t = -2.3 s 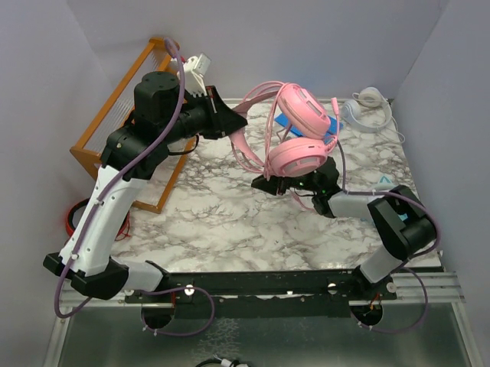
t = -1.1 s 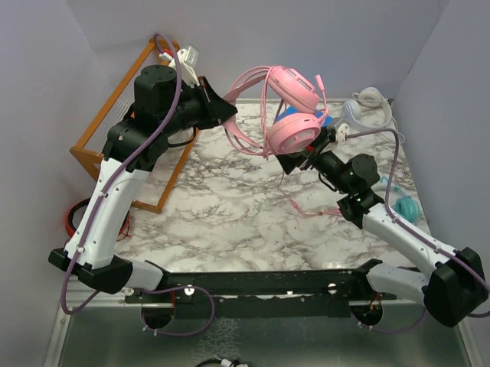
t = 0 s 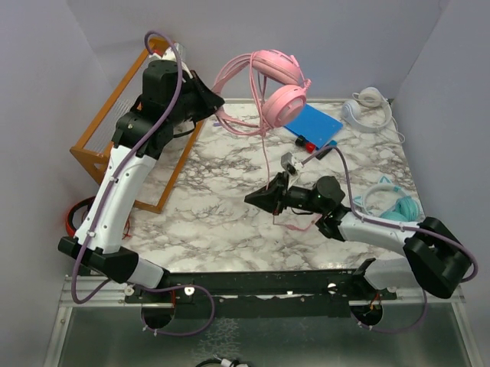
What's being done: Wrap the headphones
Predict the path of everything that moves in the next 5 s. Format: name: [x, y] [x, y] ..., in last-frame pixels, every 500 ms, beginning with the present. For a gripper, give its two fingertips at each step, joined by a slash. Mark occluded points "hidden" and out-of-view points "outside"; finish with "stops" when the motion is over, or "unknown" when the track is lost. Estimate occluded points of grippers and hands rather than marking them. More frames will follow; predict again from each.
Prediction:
pink headphones with cable: [263, 95] [229, 123] [225, 143] [230, 157] [235, 171] [253, 164] [271, 159] [275, 151] [274, 142] [271, 138] [272, 138]
robot's left gripper: [220, 100]/[221, 100] [182, 119]/[184, 119] [172, 127]/[174, 127] [191, 134]/[192, 134] [205, 148]/[206, 148] [221, 142]/[222, 142] [238, 143]/[239, 143] [243, 140]/[244, 141] [238, 134]/[238, 134] stops
robot's right gripper: [245, 197]/[245, 196] [238, 168]/[238, 168] [247, 147]/[247, 147] [258, 138]/[259, 137] [273, 122]/[277, 119] [274, 141]/[278, 139] [284, 150]/[289, 147] [288, 150]/[294, 148] [302, 158]/[317, 154] [282, 174]/[297, 162] [275, 170]/[281, 161]

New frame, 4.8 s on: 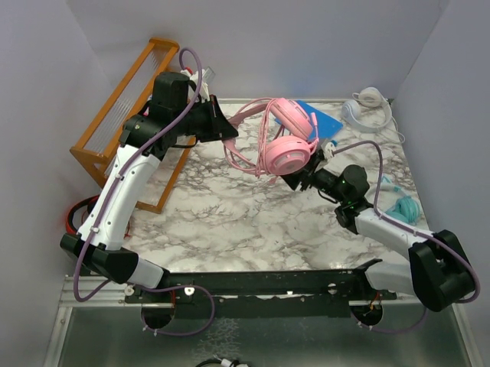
pink headphones with cable: [272, 138] [272, 138] [272, 135] [272, 134] [273, 133] [274, 132] [275, 130] [276, 129] [276, 128] [274, 126] [264, 126]
robot's left gripper: [236, 133]/[237, 132] [236, 132]/[237, 132] [236, 131]/[237, 131] [236, 131]/[237, 131] [237, 131]/[238, 131] [238, 130]/[239, 130] [239, 128]/[240, 128] [239, 127]/[240, 127] [240, 127]/[241, 127] [239, 130]/[240, 130] [229, 141]/[230, 140]
robot's right gripper: [276, 170]/[282, 162] [280, 177]/[290, 163] [282, 186]/[293, 171] [278, 182]/[293, 164] [273, 164]/[275, 161] [273, 161]/[285, 147] [282, 153]/[297, 144] [279, 156]/[293, 146] [278, 153]/[280, 152] [267, 169]/[267, 169] [263, 179]/[263, 179]

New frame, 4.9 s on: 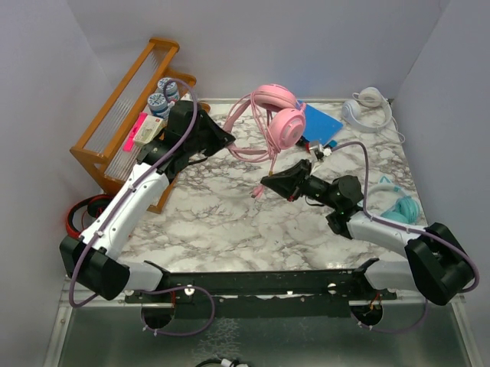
pink headphones with cable: [266, 124] [261, 131] [260, 133] [264, 143] [263, 158] [263, 159] [265, 161] [267, 159] [270, 156] [272, 155] [274, 148]
robot's left gripper: [231, 138]/[232, 137] [229, 144]/[229, 143] [230, 152]/[230, 152] [232, 159]/[233, 158] [232, 169]/[233, 168] [229, 169]/[230, 169] [229, 168]/[230, 168] [232, 164]/[234, 164] [233, 162]/[234, 162] [233, 160]/[234, 160] [237, 153]/[238, 153]
robot's right gripper: [262, 179]/[262, 178] [262, 174]/[262, 174] [258, 156]/[258, 156] [256, 143]/[257, 145] [258, 148]/[261, 151] [249, 156]/[254, 156] [290, 111]/[299, 109] [301, 136]/[309, 136] [292, 171]/[304, 167] [277, 174]/[288, 165] [268, 168]/[277, 159]

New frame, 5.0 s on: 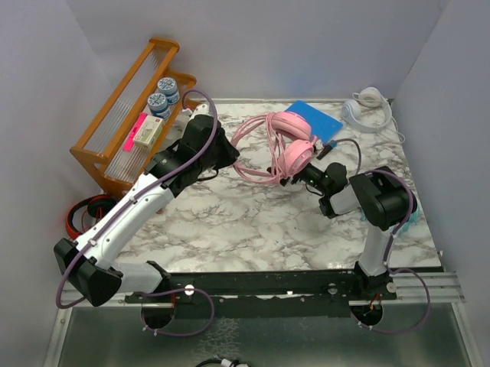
pink headphones with cable: [274, 148] [275, 141] [254, 134] [235, 159] [228, 179] [229, 185] [230, 185] [231, 182] [232, 181] [234, 179] [236, 182]
robot's left gripper: [237, 153]/[238, 153] [238, 147]/[239, 147] [219, 144]/[220, 143] [206, 175]/[207, 175] [198, 197]/[198, 196] [200, 200]/[201, 199] [204, 200]/[205, 200] [206, 199]/[207, 198] [208, 198]/[209, 198] [208, 194]/[211, 193] [211, 196]/[214, 195]
robot's right gripper: [268, 168]/[277, 159] [271, 165]/[271, 164] [257, 188]/[257, 188] [241, 208]/[241, 208] [238, 218]/[238, 218] [232, 211]/[232, 211] [233, 198]/[233, 198] [233, 193]/[233, 193] [232, 191]/[233, 192] [235, 189]/[236, 190] [239, 193]/[241, 194]

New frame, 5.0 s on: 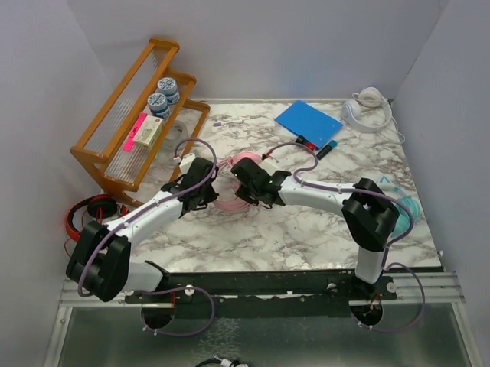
pink headphones with cable: [236, 182] [238, 182] [239, 186] [241, 192] [242, 196] [234, 176] [224, 152] [227, 144] stops
robot's left gripper: [211, 196]/[214, 195] [215, 196]/[218, 195] [217, 198]/[220, 197] [218, 200]/[220, 199] [214, 200]/[216, 199] [200, 189]/[203, 188] [198, 170]/[200, 168] [197, 164]/[208, 153] [191, 161]/[208, 145] [186, 178]/[209, 165] [185, 188]/[209, 180]
robot's right gripper: [239, 193]/[241, 194] [240, 193]/[242, 194] [232, 187]/[237, 189] [226, 179]/[230, 181] [230, 164]/[236, 164] [257, 165]/[263, 165] [272, 164]/[277, 163] [284, 165]/[290, 164] [294, 159]/[301, 159] [308, 155]/[323, 159] [343, 134]/[361, 152]

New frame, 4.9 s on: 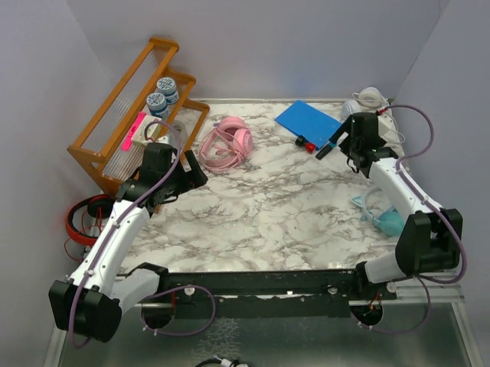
white headphones: [367, 110] [367, 110] [367, 110] [367, 111] [371, 110] [362, 93] [286, 137] [261, 197] [249, 221] stops
robot's left gripper: [182, 187]/[207, 178] [194, 192]/[217, 186] [198, 189]/[220, 184] [199, 189]/[221, 185] [199, 190]/[221, 185] [201, 188]/[223, 184] [195, 173]/[219, 172] [190, 174]/[215, 175] [193, 182]/[217, 183] [215, 185]/[237, 189] [237, 178]/[253, 190]
robot's right gripper: [337, 137]/[356, 153] [374, 120]/[383, 142] [384, 121]/[393, 142] [376, 126]/[384, 141] [384, 139]/[385, 142] [396, 100]/[399, 103] [306, 135]/[309, 134] [263, 194]/[265, 192] [256, 199]/[260, 193] [265, 190]/[275, 182] [286, 202]/[295, 200]

